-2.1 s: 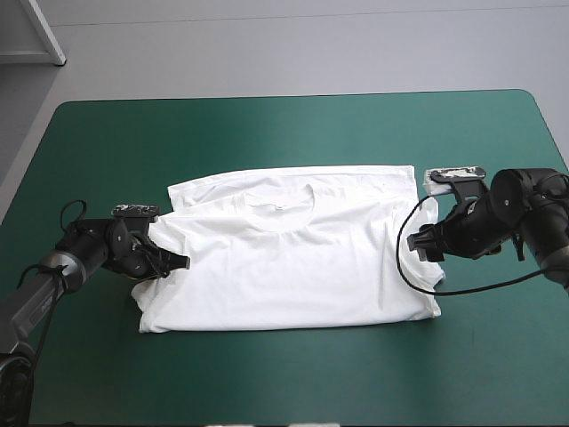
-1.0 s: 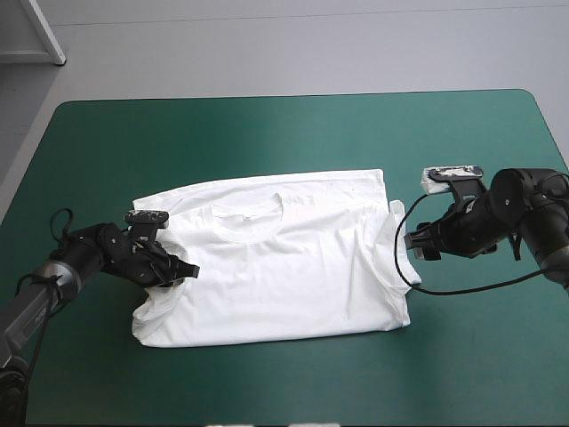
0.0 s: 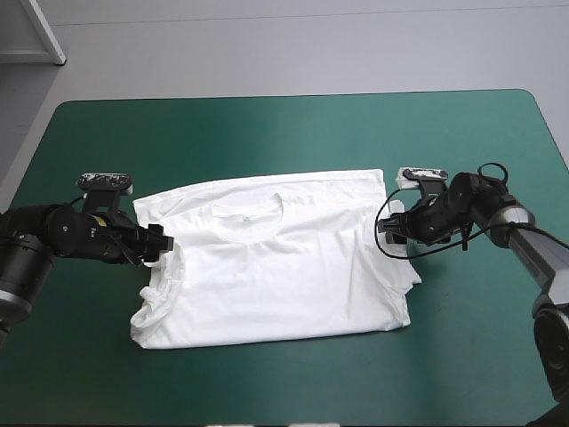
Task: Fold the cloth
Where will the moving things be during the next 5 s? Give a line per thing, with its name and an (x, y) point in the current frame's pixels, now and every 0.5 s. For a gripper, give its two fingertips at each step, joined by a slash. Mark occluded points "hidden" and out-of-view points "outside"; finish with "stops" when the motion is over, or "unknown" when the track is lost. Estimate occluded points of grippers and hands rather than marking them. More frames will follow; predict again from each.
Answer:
left gripper: (142, 259)/(166, 249) (142, 260)/(166, 250) (142, 261)/(165, 251) (140, 261)/(163, 252) (140, 262)/(163, 253) (137, 278)/(160, 270) (133, 305)/(156, 297) (130, 336)/(155, 329) (151, 337)/(173, 332) (148, 333)/(163, 330) (149, 331)/(156, 329)
right gripper: (385, 237)/(400, 244) (389, 242)/(398, 247) (400, 244)/(405, 246) (404, 242)/(408, 244) (377, 255)/(382, 257) (368, 276)/(378, 280) (384, 298)/(398, 302) (399, 319)/(418, 324) (401, 329)/(420, 335) (397, 326)/(414, 331) (390, 332)/(397, 335)

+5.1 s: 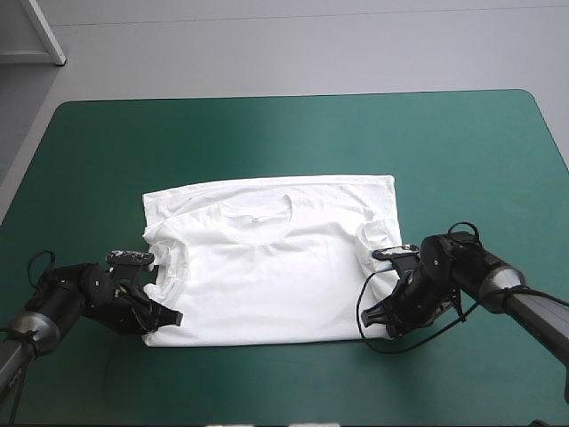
white T-shirt: (276, 262) (272, 240) (268, 213) (266, 211) (266, 210) (266, 209) (266, 208) (266, 208) (265, 207) (261, 201) (252, 197)
left gripper: (149, 330)/(155, 329) (145, 289)/(151, 288) (148, 229)/(154, 228) (161, 206)/(167, 205) (161, 202)/(170, 200) (166, 189)/(186, 185) (231, 203)/(238, 202) (252, 222)/(258, 221) (253, 222)/(258, 221) (254, 220)/(259, 219) (249, 211)/(254, 211)
right gripper: (388, 334)/(393, 335) (393, 282)/(398, 282) (381, 210)/(386, 210) (363, 181)/(370, 181) (357, 184)/(371, 182) (368, 173)/(391, 173) (385, 183)/(398, 191) (375, 195)/(380, 206) (365, 195)/(367, 205) (354, 179)/(356, 185) (325, 164)/(328, 168)

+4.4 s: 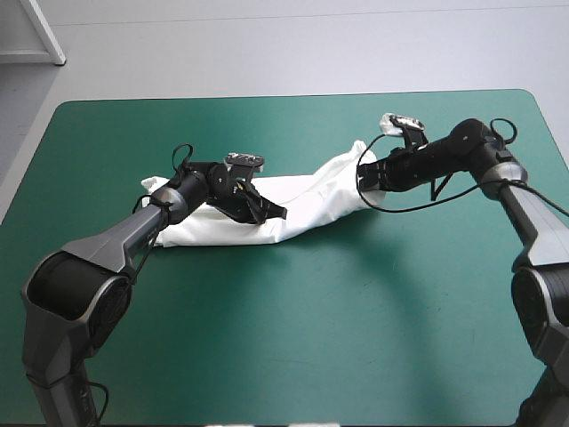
white T-shirt: (263, 202) (254, 198) (240, 198) (217, 203) (198, 212) (197, 213) (197, 213) (196, 213) (194, 214) (245, 192) (359, 149)
left gripper: (255, 222)/(260, 221) (250, 213)/(256, 213) (221, 227)/(227, 227) (155, 274)/(160, 274) (122, 298)/(127, 298) stops
right gripper: (360, 182)/(362, 189) (331, 167)/(334, 172) (286, 164)/(289, 168) (214, 181)/(217, 185) (170, 189)/(195, 195) (239, 162)/(258, 166) (252, 205)/(261, 203) (242, 213)/(258, 214) (244, 219)/(251, 220) (291, 178)/(296, 178) (404, 140)/(408, 140)

